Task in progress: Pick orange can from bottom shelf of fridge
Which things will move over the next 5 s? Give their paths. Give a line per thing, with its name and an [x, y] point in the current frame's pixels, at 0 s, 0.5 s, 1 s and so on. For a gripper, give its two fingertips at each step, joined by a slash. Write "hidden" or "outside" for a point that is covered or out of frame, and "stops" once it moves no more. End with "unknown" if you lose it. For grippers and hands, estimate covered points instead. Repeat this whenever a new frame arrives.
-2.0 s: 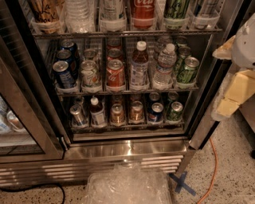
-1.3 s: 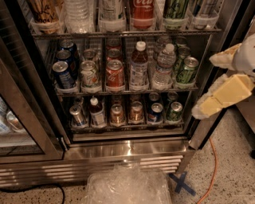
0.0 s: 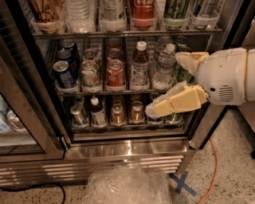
robot gripper: [147, 112]/[176, 56] [136, 112]/[173, 61] [138, 108]/[180, 66] [146, 101]/[192, 70] [154, 94]/[204, 75] [152, 97]/[200, 77] [146, 105]/[191, 81] [144, 111]/[186, 89] [142, 118]/[182, 96] [139, 125]/[177, 105] [134, 136]/[171, 115]

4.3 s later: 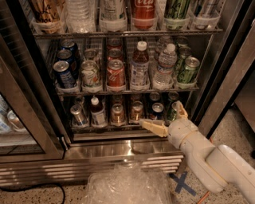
robot gripper: [140, 122]/[178, 102] [136, 132]/[173, 112] [131, 143]/[167, 122] [125, 148]/[159, 128] [124, 147]/[157, 126] [120, 141]/[154, 123] [120, 138]/[153, 122] [124, 133]/[147, 122] [125, 131]/[145, 122] [123, 132]/[146, 121] [123, 131]/[147, 119]

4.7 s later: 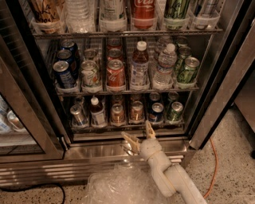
robot gripper: [122, 133]/[147, 121] [123, 130]/[148, 118] [123, 126]/[147, 115] [123, 122]/[146, 112] [122, 120]/[145, 110] [122, 117]/[144, 108] [124, 113]/[143, 106] [125, 110]/[144, 105] [126, 109]/[144, 104] stops

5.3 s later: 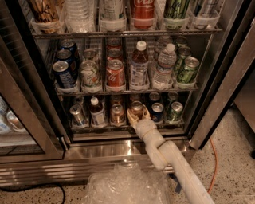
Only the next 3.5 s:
orange can: [137, 111] [137, 110] [136, 108] [136, 109] [135, 112] [133, 115] [131, 120] [128, 128]
orange can: [136, 101] [136, 102] [135, 104] [136, 104] [136, 103] [137, 109] [137, 111] [137, 111]
robot gripper: [128, 110]/[144, 105] [128, 109]/[145, 104] [127, 110]/[144, 103] [127, 112]/[143, 102] [127, 119]/[141, 105] [125, 123]/[138, 107] [123, 128]/[137, 112] [119, 137]/[134, 119]

